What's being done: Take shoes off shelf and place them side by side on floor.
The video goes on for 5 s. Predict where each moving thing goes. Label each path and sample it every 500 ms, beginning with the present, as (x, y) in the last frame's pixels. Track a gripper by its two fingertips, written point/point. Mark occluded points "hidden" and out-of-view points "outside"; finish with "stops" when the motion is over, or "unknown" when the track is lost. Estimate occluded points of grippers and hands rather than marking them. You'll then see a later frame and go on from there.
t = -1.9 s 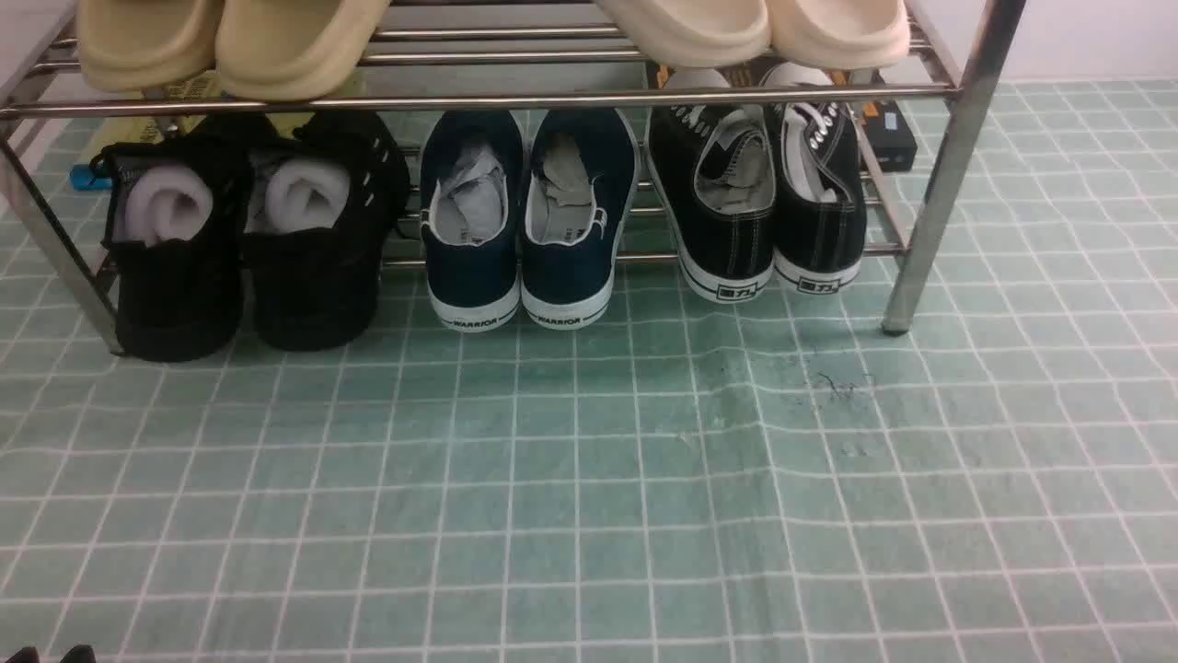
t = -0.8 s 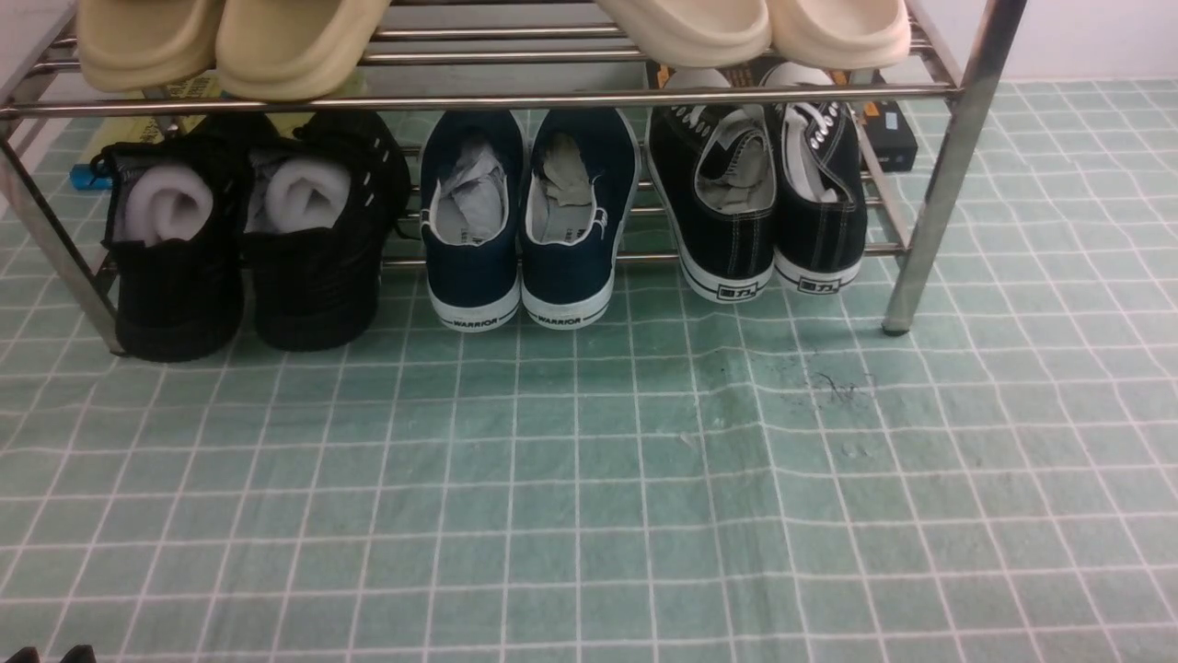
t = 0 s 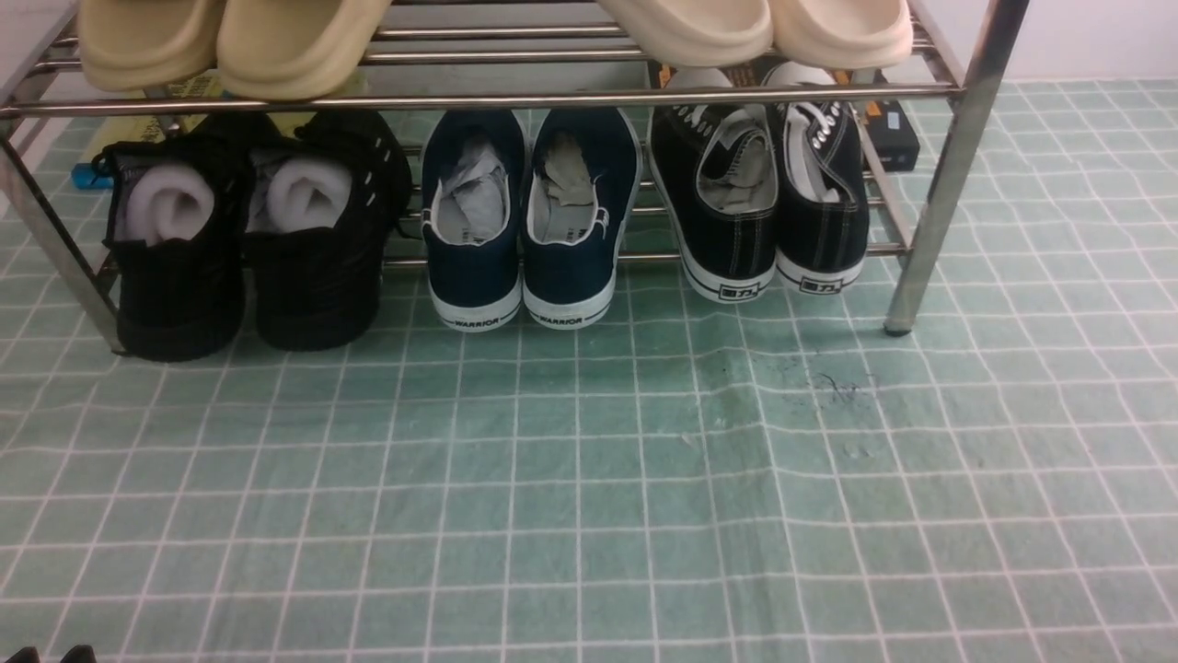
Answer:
black canvas sneaker with white laces: (712, 186) (712, 186) (712, 186) (712, 186) (712, 186) (706, 198) (695, 218) (710, 275) (760, 458) (742, 488) (693, 454)
robot's right gripper: outside outside (869, 449)/(882, 443) (701, 257)/(749, 237) (683, 215)/(728, 192) (684, 218)/(689, 215) (663, 198)/(665, 197) (668, 214)/(673, 212) (731, 493)/(737, 490) (711, 498)/(717, 495) (658, 466)/(665, 463)

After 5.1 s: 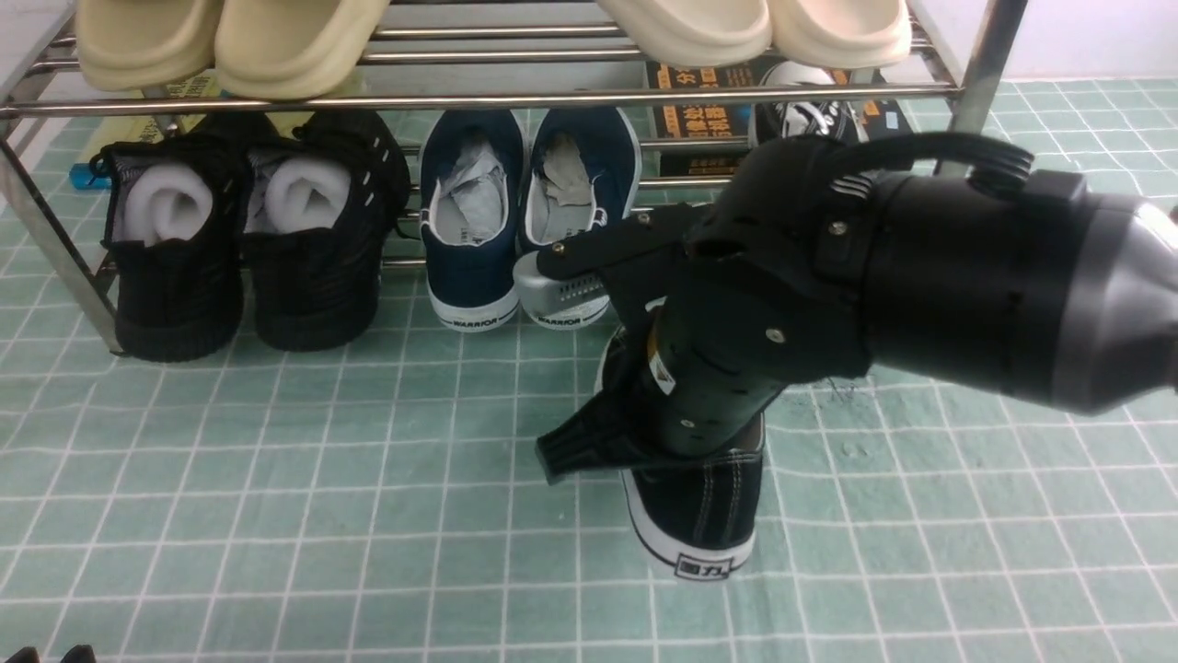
black canvas sneaker with white laces: (683, 448) (663, 471) (659, 486) stops
black canvas sneaker with white laces: (812, 179) (812, 179) (812, 179) (812, 179) (812, 179) (827, 226) (866, 345) (852, 388) (816, 403) (789, 432) (777, 446)
robot's right gripper: (643, 456)/(649, 454) (620, 494)/(635, 491) (603, 443)/(651, 423) (796, 282)/(802, 280) (773, 198)/(828, 181) (781, 219)/(791, 214) (831, 327)/(834, 326) (828, 394)/(832, 393) (785, 439)/(789, 437) (740, 471)/(749, 469) (732, 519)/(781, 506)

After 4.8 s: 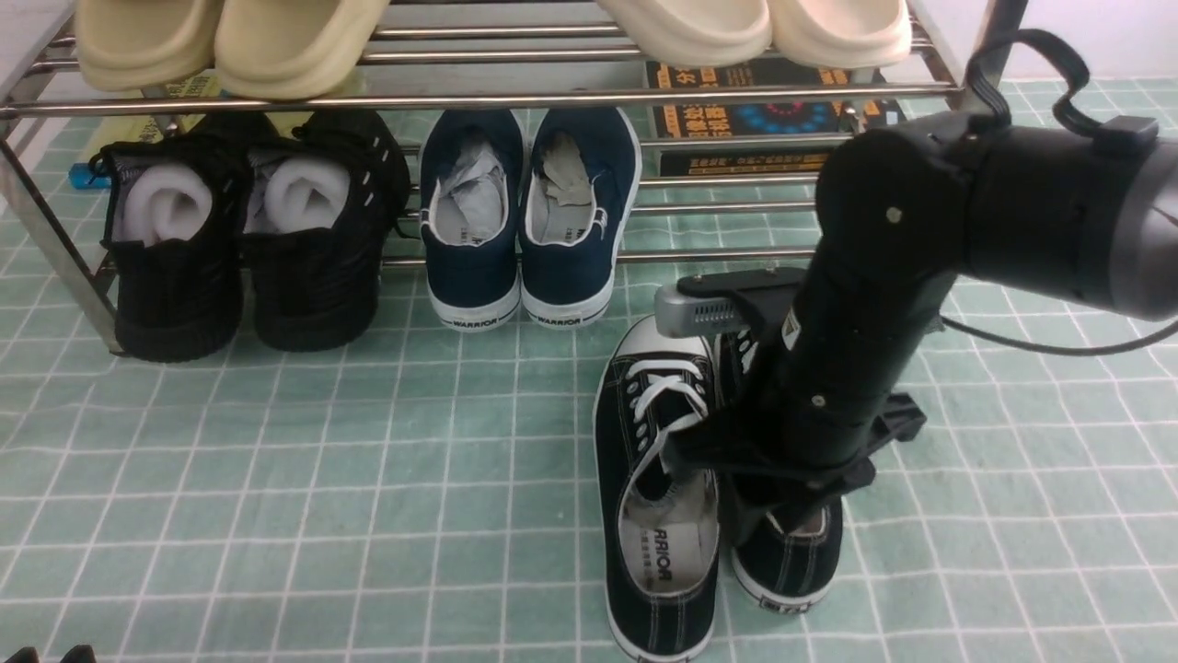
robot's right gripper: (726, 540)/(776, 531) (816, 399)/(818, 398) (944, 404)/(945, 404) (1002, 413)/(1002, 413) (1006, 501)/(1007, 500) (1055, 564)/(1058, 562) outside outside outside stops

